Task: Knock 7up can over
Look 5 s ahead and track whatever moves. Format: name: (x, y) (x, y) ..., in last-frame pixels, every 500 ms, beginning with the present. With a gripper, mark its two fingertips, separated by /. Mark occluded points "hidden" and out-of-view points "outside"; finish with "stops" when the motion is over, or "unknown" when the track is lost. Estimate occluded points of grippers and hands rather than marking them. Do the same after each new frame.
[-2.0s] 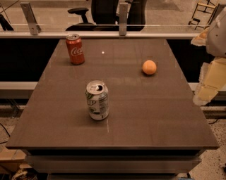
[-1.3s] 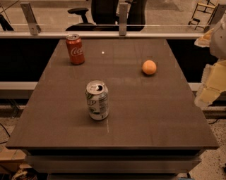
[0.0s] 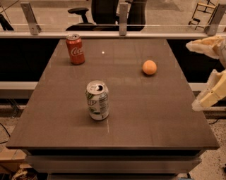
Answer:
robot gripper: (188, 46)/(194, 107) (177, 50)/(188, 109) (171, 53)/(184, 112) (174, 60)/(185, 122) (173, 66)/(182, 130) (168, 70)/(175, 132) (158, 69)/(162, 128) (156, 71)/(158, 130) (149, 75)/(145, 135) (141, 76)/(133, 137) (132, 72)/(126, 132)

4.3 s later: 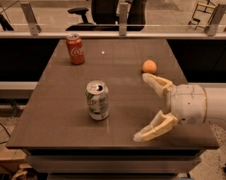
silver 7up can: (97, 101) (97, 101) (97, 101) (97, 101) (97, 101) (97, 101) (96, 101) (94, 104) (93, 107) (92, 107) (95, 106)
robot gripper: (144, 77)/(136, 139) (135, 73)/(128, 134) (126, 70)/(121, 129) (117, 69)/(114, 127) (109, 73)/(109, 130) (101, 75)/(103, 132) (93, 77)/(95, 130) (84, 83)/(86, 121) (81, 88)/(82, 115) (80, 91)/(81, 114) (83, 90)/(84, 112)

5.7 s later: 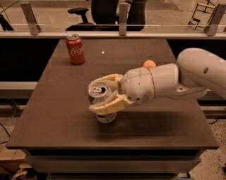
silver 7up can: (102, 102) (108, 99) (112, 94) (115, 94) (117, 95) (118, 96) (119, 98) (120, 101) (121, 104) (121, 108) (120, 111)
robot gripper: (90, 86)/(90, 108) (94, 83)/(95, 105) (98, 79)/(98, 101) (99, 79)/(99, 102) (101, 81)/(101, 104) (103, 83)/(103, 107) (105, 85)/(107, 111) (107, 89)/(108, 115) (109, 94)/(110, 120) (110, 98)/(110, 124) (110, 101)/(110, 127)

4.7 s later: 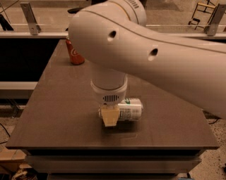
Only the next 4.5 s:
silver 7up can: (121, 110) (120, 111) (118, 113) (118, 113) (117, 111) stops
robot gripper: (110, 99)/(111, 126) (109, 101)/(109, 127) (108, 103)/(108, 129) (108, 103)/(108, 129) (107, 102)/(107, 127) (110, 93)/(112, 133) (113, 85)/(117, 138) (117, 78)/(123, 139) (122, 73)/(132, 134) (126, 73)/(137, 131)

